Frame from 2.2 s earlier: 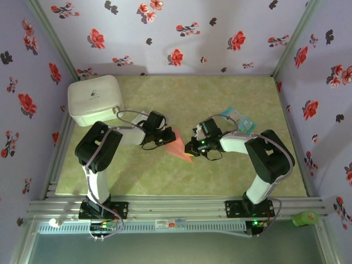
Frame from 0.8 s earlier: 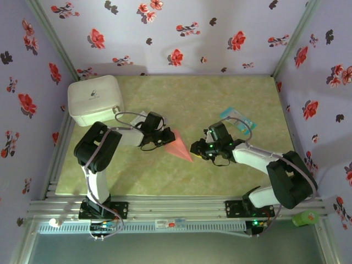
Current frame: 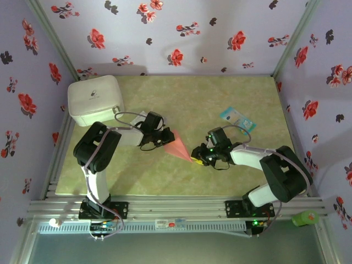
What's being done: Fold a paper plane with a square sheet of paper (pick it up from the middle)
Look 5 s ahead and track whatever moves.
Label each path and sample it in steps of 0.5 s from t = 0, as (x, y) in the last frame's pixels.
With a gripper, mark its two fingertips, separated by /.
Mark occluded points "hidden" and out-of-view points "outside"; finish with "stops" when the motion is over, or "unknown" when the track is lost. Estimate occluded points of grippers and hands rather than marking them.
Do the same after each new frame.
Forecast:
pink folded paper: (177, 146) (177, 146) (177, 146) (177, 146) (177, 146) (177, 146) (177, 146) (179, 144) (186, 139) (193, 134) (195, 133)
robot's left gripper: (173, 139)/(174, 139) (173, 139)/(174, 139) (173, 139)/(174, 139) (173, 139)/(174, 139) (173, 139)/(174, 139) (173, 139)/(174, 139) (173, 139)/(174, 139) (173, 139)/(174, 139) (170, 134)/(173, 132) (157, 128)/(161, 126) (137, 129)/(150, 128)
robot's right gripper: (192, 157)/(195, 159) (191, 160)/(194, 162) (191, 159)/(194, 162) (190, 159)/(192, 161) (191, 159)/(194, 162) (189, 158)/(192, 160) (187, 153)/(190, 156) (186, 153)/(188, 155) (187, 153)/(187, 153) (201, 144)/(201, 144) (214, 137)/(214, 137)

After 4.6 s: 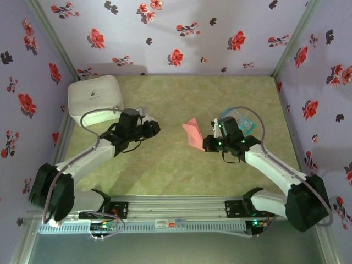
pink folded paper: (194, 133) (196, 133) (196, 134) (192, 139) (189, 144) stops
robot's left gripper: (155, 129)/(159, 127) (134, 131)/(148, 129) (118, 137)/(134, 132) (117, 138)/(133, 131) (138, 140)/(150, 133) (159, 137)/(169, 133) (171, 136)/(177, 134) (181, 135)/(183, 134) (180, 140)/(181, 139) stops
robot's right gripper: (203, 144)/(203, 144) (215, 136)/(215, 136) (200, 147)/(200, 147) (182, 161)/(187, 156) (197, 147)/(199, 147) (188, 152)/(188, 152) (185, 153)/(186, 154) (184, 151)/(185, 152) (184, 150)/(186, 151) (196, 141)/(199, 144) (196, 142)/(199, 145)

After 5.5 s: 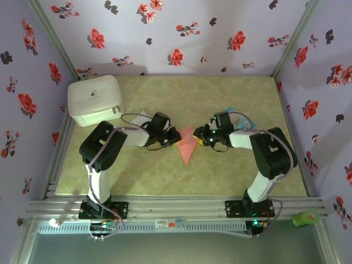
robot's left gripper: (180, 140)/(181, 139) (180, 140)/(181, 139) (178, 140)/(180, 139) (179, 134)/(182, 132) (181, 137)/(183, 136) (181, 140)/(183, 138) (181, 140)/(183, 139) (181, 140)/(183, 138) (180, 139)/(184, 137) (182, 138)/(188, 138) (184, 147)/(191, 152)

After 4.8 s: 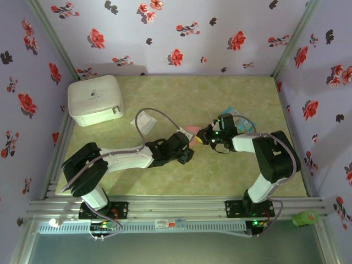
robot's left gripper: (183, 147)/(191, 151) (181, 146)/(188, 152) (179, 149)/(184, 153) (179, 149)/(183, 152) (180, 149)/(182, 151) (181, 149)/(181, 150) (182, 146)/(182, 146) (185, 146)/(185, 146) (188, 149)/(189, 149) stops
robot's right gripper: (196, 136)/(196, 136) (195, 137)/(195, 137) (195, 137)/(195, 137) (195, 136)/(195, 136) (195, 136)/(195, 136) (195, 136)/(195, 136) (200, 131)/(203, 134) (202, 131)/(206, 134) (203, 134)/(207, 138) (203, 134)/(206, 138) (200, 136)/(202, 139)

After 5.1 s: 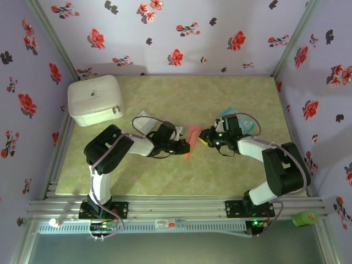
robot's left gripper: (191, 150)/(191, 150) (192, 149)/(192, 149) (192, 149)/(192, 149) (192, 149)/(192, 149) (192, 149)/(192, 149) (192, 150)/(192, 149) (191, 150)/(193, 149) (191, 153)/(191, 153) (190, 156)/(190, 156) (189, 158)/(189, 158) (188, 159)/(189, 159)
robot's right gripper: (198, 137)/(200, 139) (194, 140)/(194, 140) (193, 138)/(193, 138) (192, 137)/(192, 137) (192, 137)/(192, 137) (193, 139)/(193, 139) stops

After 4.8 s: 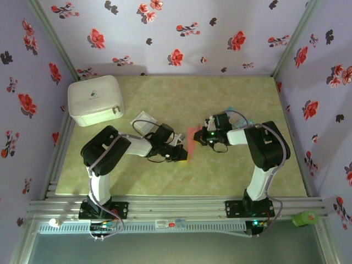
pink folded paper: (193, 140) (192, 140) (193, 140) (193, 140) (193, 141) (192, 141) (192, 141) (192, 141) (192, 141) (191, 143) (189, 147)
robot's left gripper: (189, 159)/(189, 159) (185, 159)/(188, 158) (196, 143)/(197, 143) (194, 151)/(195, 151) (191, 157)/(192, 157) (189, 160)/(190, 160) (184, 167)/(185, 167) (192, 144)/(192, 144) (194, 145)/(195, 145) (191, 149)/(191, 149) (188, 154)/(188, 154)

